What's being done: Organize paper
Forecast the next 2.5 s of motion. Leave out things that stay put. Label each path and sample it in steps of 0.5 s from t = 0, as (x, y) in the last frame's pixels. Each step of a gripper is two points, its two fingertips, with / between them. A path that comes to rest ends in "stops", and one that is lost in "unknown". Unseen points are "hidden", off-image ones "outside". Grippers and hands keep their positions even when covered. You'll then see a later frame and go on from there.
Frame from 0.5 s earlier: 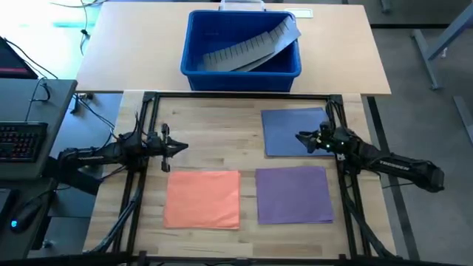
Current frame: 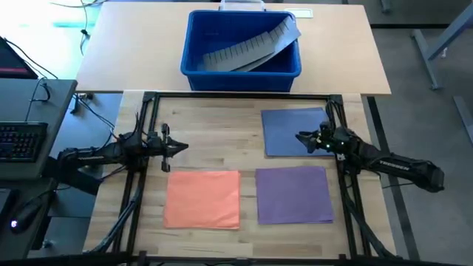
right gripper: (296, 136)/(296, 134) (300, 147)/(301, 137) (298, 154)/(299, 143) stops

